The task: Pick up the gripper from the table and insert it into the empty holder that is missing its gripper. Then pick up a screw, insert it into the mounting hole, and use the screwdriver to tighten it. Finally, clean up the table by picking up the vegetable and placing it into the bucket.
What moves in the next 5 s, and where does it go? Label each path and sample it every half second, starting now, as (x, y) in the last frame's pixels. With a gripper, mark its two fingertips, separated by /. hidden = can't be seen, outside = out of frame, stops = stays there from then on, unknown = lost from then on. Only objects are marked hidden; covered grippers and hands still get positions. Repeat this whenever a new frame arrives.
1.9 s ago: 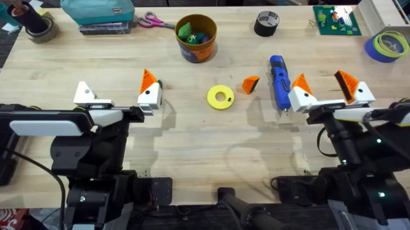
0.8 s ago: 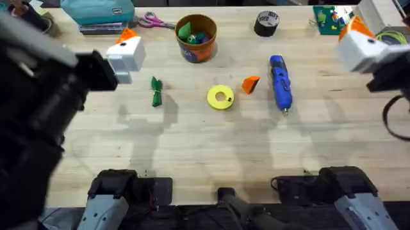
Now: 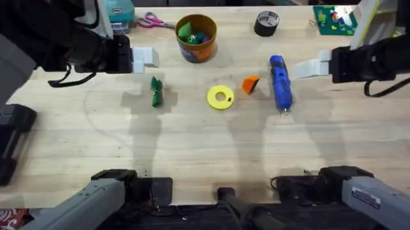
left gripper: (98, 61)/(154, 63) (116, 75)/(172, 80) (129, 84)/(158, 88) (137, 88)/(148, 92) (130, 79)/(146, 83) (116, 71)/(139, 73) (102, 63)/(133, 63) (77, 62)/(144, 60) (69, 64)/(143, 56) (76, 61)/(151, 52) (76, 54)/(152, 54)

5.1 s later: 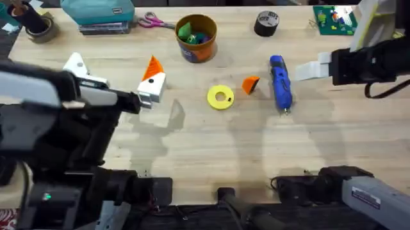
left gripper: (76, 52)/(152, 55) (113, 57)/(185, 84) (148, 72)/(206, 114) (170, 90)/(213, 136) (174, 95)/(214, 142) stops
right gripper: (303, 71)/(348, 68) (303, 71)/(348, 68) (303, 71)/(348, 68) (303, 71)/(348, 68) (303, 71)/(348, 68) (303, 70)/(348, 68) (303, 70)/(348, 67) (295, 68)/(338, 62) (275, 65)/(313, 51) (259, 75)/(292, 58) (249, 89)/(278, 73)

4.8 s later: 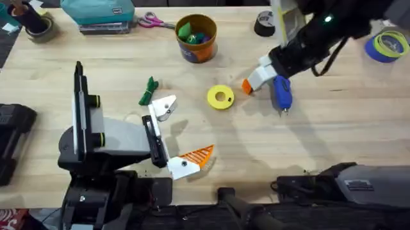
orange gripper finger: (250, 84) (250, 84) (250, 84) (253, 85) (257, 80) (262, 53) (241, 28) (227, 9) (225, 48) (204, 88) (201, 98)
right gripper: (252, 86)/(281, 70) (246, 93)/(272, 79) (248, 93)/(269, 81) (253, 91)/(265, 84) (259, 83)/(263, 80) (262, 55)/(268, 54) (244, 28)/(249, 30) (233, 8)/(236, 14) (232, 47)/(234, 54) (211, 86)/(214, 92) (208, 96)/(211, 102)

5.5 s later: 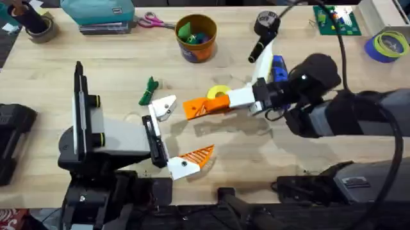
orange gripper finger: (199, 107) (197, 108) (193, 110) (190, 111) (189, 112) (188, 112) (188, 113) (187, 112) (187, 112) (184, 110) (180, 109)
right gripper: (204, 105)/(208, 111) (202, 106)/(206, 113) (198, 108)/(202, 115) (194, 109)/(198, 116) (193, 110)/(197, 117) (192, 110)/(196, 117) (191, 111)/(195, 118) (191, 111)/(195, 118) (190, 110)/(193, 117) (187, 108)/(191, 116) (181, 106)/(185, 114)

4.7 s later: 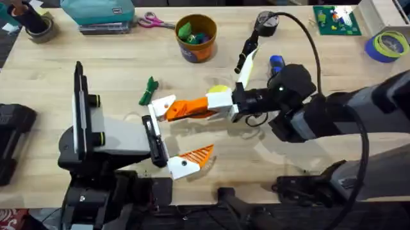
left gripper: (175, 96)/(213, 144) (175, 96)/(213, 144) (175, 95)/(213, 143) (175, 95)/(213, 143) (181, 99)/(214, 144) (192, 104)/(214, 144) (199, 108)/(214, 144) stops
right gripper: (185, 107)/(189, 116) (179, 105)/(183, 114) (178, 105)/(182, 114) (177, 105)/(181, 114) (178, 103)/(183, 114) (179, 100)/(185, 114) (190, 92)/(197, 107) (227, 75)/(230, 92) (254, 73)/(269, 85) (274, 78)/(305, 78) (279, 89)/(315, 82)

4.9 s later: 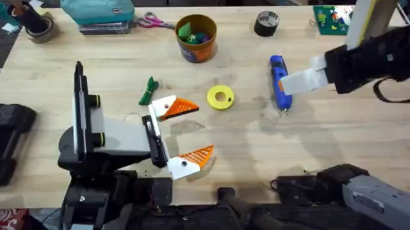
right gripper: (280, 88)/(316, 82) (274, 96)/(310, 84) (259, 101)/(287, 88) (239, 100)/(263, 91) (235, 104)/(245, 98) (227, 103)/(234, 99) (220, 99)/(226, 96) (222, 100)/(227, 97) (223, 100)/(228, 97) (226, 101)/(230, 98) (227, 101)/(231, 98)

